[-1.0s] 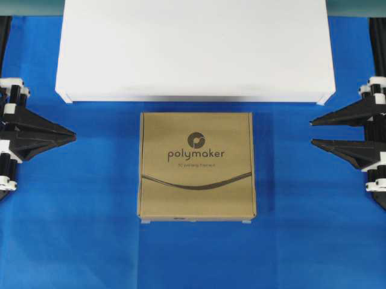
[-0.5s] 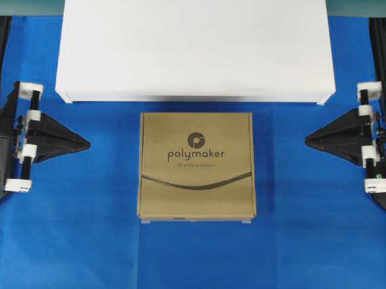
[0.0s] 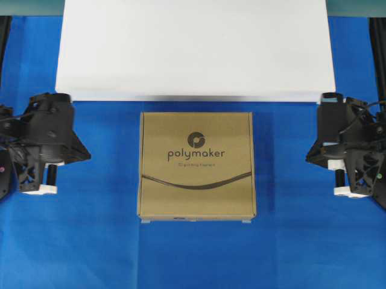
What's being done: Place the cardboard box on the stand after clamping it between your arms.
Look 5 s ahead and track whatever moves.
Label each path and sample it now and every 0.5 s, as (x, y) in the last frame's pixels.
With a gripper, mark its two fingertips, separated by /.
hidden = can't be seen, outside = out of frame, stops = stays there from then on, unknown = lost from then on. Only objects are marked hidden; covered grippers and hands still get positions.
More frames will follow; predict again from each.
brown cardboard box: (197, 166) (197, 166) (197, 166) (197, 166) (197, 166) (197, 166) (197, 160) (198, 151) (198, 143) (198, 116) (198, 88)
robot's left gripper: (93, 152)/(92, 157) (94, 143)/(91, 173) (102, 142)/(98, 182) (131, 148)/(128, 186) (151, 149)/(148, 187) (153, 149)/(150, 187) (151, 141)/(149, 181) (148, 125)/(146, 170) (148, 124)/(146, 169) (152, 99)/(152, 143) (152, 65)/(155, 107)
robot's right gripper: (303, 158)/(303, 158) (304, 170)/(305, 142) (298, 182)/(300, 144) (268, 182)/(272, 146) (245, 183)/(248, 147) (243, 183)/(246, 147) (244, 180)/(247, 142) (254, 170)/(256, 128) (254, 167)/(256, 125) (254, 149)/(258, 108) (253, 110)/(257, 71)

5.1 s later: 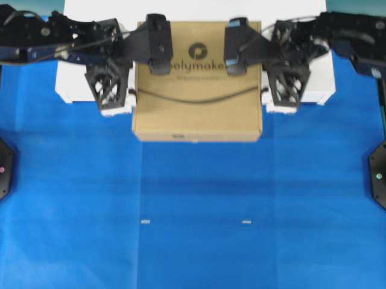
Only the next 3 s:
brown cardboard box: (198, 82) (203, 54) (201, 38) (196, 36) (196, 36) (198, 35) (200, 34)
robot's left gripper: (150, 59)/(153, 100) (160, 20)/(166, 61) (157, 6)/(164, 45) (155, 10)/(161, 48) (155, 10)/(161, 49) (155, 11)/(161, 50) (157, 2)/(165, 40)
robot's right gripper: (250, 102)/(254, 63) (254, 76)/(258, 40) (248, 51)/(252, 15) (241, 45)/(245, 8) (241, 50)/(245, 14) (243, 54)/(246, 21) (247, 47)/(252, 13)

